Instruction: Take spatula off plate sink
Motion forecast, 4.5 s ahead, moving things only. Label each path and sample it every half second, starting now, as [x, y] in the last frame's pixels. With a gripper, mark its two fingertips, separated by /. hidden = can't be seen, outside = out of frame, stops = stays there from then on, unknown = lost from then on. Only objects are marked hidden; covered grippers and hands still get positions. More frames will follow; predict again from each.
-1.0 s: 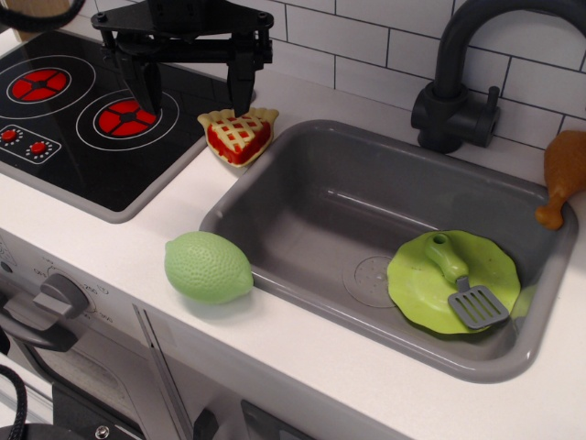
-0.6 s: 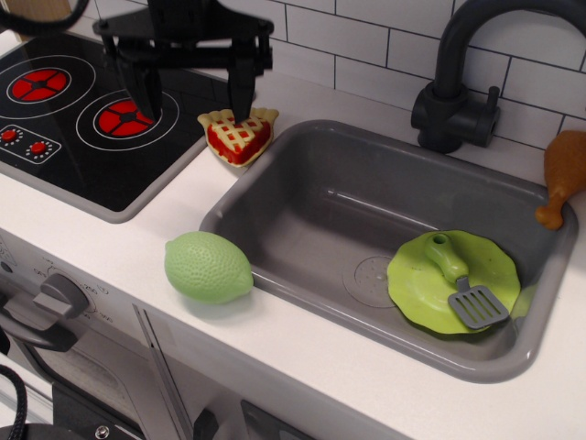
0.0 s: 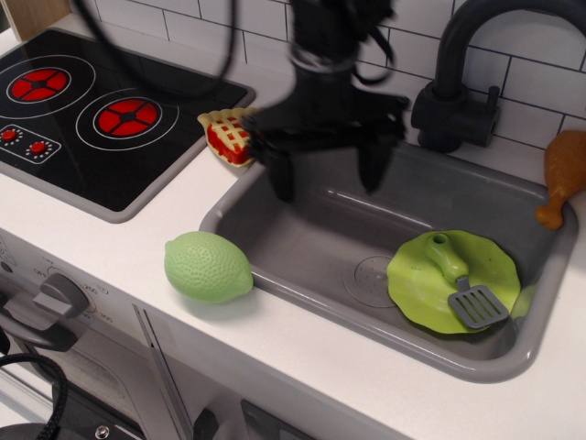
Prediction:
toy spatula with green handle: [464, 282] [464, 282] [464, 282] [464, 282] [464, 279] [462, 262] [367, 251] [325, 250] [315, 260] [315, 260]
black robot gripper: [286, 201]/[371, 191] [369, 237]/[444, 219] [403, 272]/[475, 250] [417, 278]/[480, 258] [440, 278]/[473, 269] [436, 263]/[472, 253] [348, 253]/[385, 251] [308, 251]/[346, 252] [290, 266]/[339, 268] [275, 227]/[351, 223]

